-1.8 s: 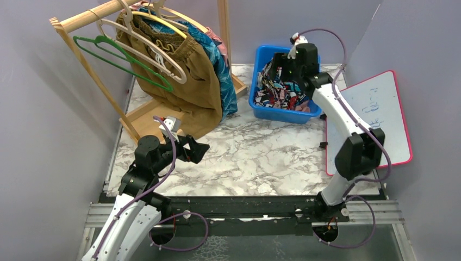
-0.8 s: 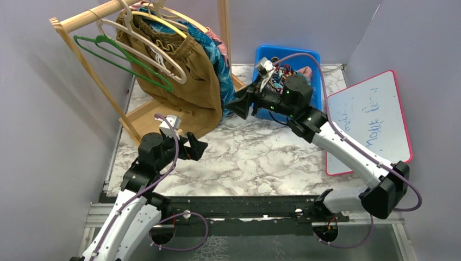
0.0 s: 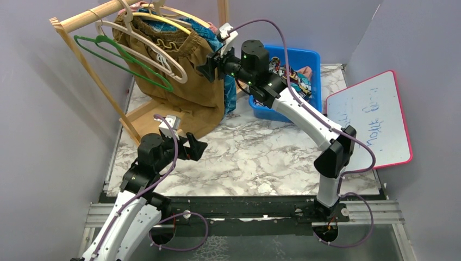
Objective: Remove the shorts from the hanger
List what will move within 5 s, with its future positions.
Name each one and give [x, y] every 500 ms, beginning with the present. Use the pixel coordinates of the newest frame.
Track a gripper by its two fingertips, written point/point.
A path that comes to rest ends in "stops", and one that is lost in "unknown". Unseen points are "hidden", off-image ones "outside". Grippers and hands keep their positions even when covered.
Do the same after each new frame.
brown shorts: [178, 76] [177, 76] [176, 76] [173, 75] [173, 76] [171, 76] [169, 75] [170, 75] [177, 84] [195, 108] [222, 126]
yellow hanger with wavy bar: [157, 26] [156, 26] [156, 26] [153, 26] [152, 27] [151, 28] [152, 25] [156, 24] [171, 40] [203, 83] [244, 112]
robot's right gripper: [196, 68]/[206, 58] [201, 72]/[213, 61] [196, 64]/[207, 54] [198, 64]/[210, 54] [191, 63]/[196, 57] [181, 63]/[184, 59] [180, 61]/[181, 60] [177, 59]/[178, 58] [201, 73]/[203, 72] [231, 115]/[232, 114] [262, 150]/[263, 149]

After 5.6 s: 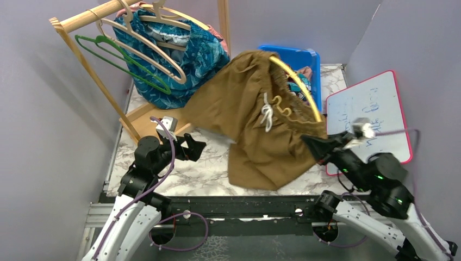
brown shorts: [262, 115] [276, 123] [251, 156] [242, 159] [234, 161] [232, 163] [231, 165] [231, 166] [229, 165] [226, 162] [225, 162]
yellow hanger with wavy bar: [290, 94] [288, 102] [232, 138] [217, 156] [211, 157] [210, 159] [209, 160] [210, 160] [210, 155] [209, 142] [206, 133]
robot's left gripper: [187, 138]/[205, 143] [187, 138]/[205, 143] [185, 136]/[203, 143] [200, 137]/[210, 140] [205, 137]/[207, 137] [205, 140]/[205, 140] [203, 142]/[203, 142] [203, 142]/[203, 142] [195, 137]/[195, 137] [184, 125]/[184, 125] [180, 132]/[180, 132]
robot's right gripper: [303, 133]/[305, 132] [304, 140]/[305, 139] [266, 157]/[267, 156] [248, 169]/[248, 167] [243, 169]/[244, 167] [241, 168]/[244, 162] [238, 150]/[244, 141] [237, 149]/[238, 147] [251, 137]/[251, 137] [258, 117]/[258, 116] [259, 123]/[259, 123]

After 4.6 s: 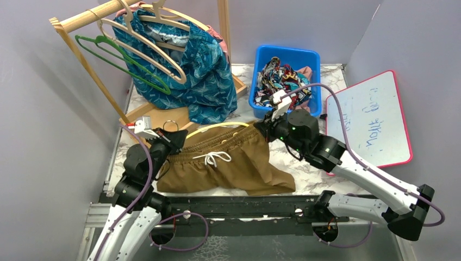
yellow hanger with wavy bar: [208, 139] [205, 131] [210, 132] [212, 134] [213, 139] [214, 146] [215, 152] [217, 148] [224, 138] [232, 126] [227, 112]
robot's left gripper: [185, 129]/[185, 129] [176, 131]/[176, 131] [180, 130]/[180, 130] [182, 129]/[182, 129] [192, 132]/[192, 132] [198, 133]/[198, 133] [200, 134]/[200, 134] [199, 135]/[199, 135] [187, 136]/[203, 136] [184, 144]/[201, 139] [179, 138]/[198, 138]
robot's right gripper: [257, 122]/[257, 122] [259, 123]/[259, 123] [253, 118]/[254, 118] [253, 138]/[262, 132] [250, 140]/[262, 127] [243, 154]/[250, 141] [243, 155]/[246, 148] [243, 157]/[243, 155] [252, 150]/[253, 148] [268, 141]/[269, 140] [259, 131]/[261, 129]

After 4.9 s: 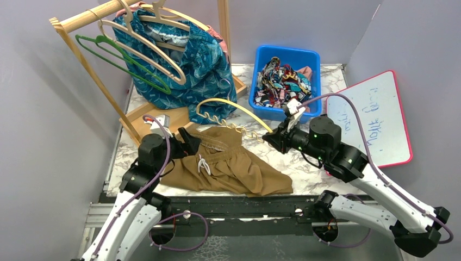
yellow hanger with wavy bar: [232, 117] [212, 97] [189, 68] [170, 40] [157, 26] [154, 35] [155, 38] [160, 39] stops
robot's right gripper: [264, 135]/[265, 134] [244, 118]/[245, 116] [222, 89]/[223, 87] [204, 68]/[205, 67] [187, 51]/[188, 50] [185, 60]/[187, 59] [185, 72]/[189, 68] [210, 101]/[220, 91] [225, 150]/[237, 136] [214, 162]/[221, 143] [216, 157]/[219, 149]

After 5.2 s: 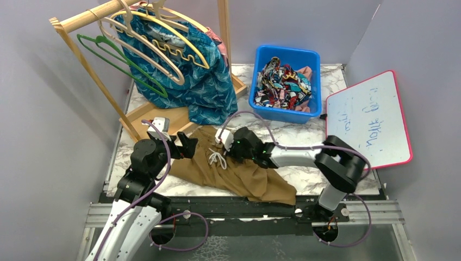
brown shorts: [231, 167] [240, 145] [242, 145] [239, 152] [237, 151] [239, 150] [261, 138] [277, 129] [279, 95] [288, 65] [287, 68]
robot's right gripper: [227, 152]/[227, 151] [250, 109]/[251, 109] [266, 142]/[267, 141] [249, 168]/[267, 161] [240, 167]/[258, 159] [249, 160]/[250, 159] [271, 136]/[272, 136] [286, 125]/[287, 124] [289, 86]/[291, 86] [305, 41]/[306, 41] [290, 63]/[291, 63]

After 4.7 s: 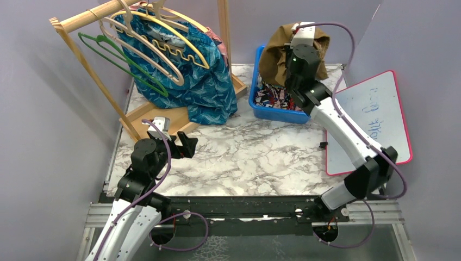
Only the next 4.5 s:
brown shorts: [292, 56] [284, 74] [282, 79] stops
robot's right gripper: [299, 48]/[300, 48] [285, 68]/[286, 68] [277, 84]/[280, 83] [274, 76]/[288, 75] [276, 74]/[290, 73] [271, 67]/[279, 67] [268, 82]/[277, 82] [267, 65]/[281, 65] [262, 76]/[279, 73] [265, 97]/[279, 89]

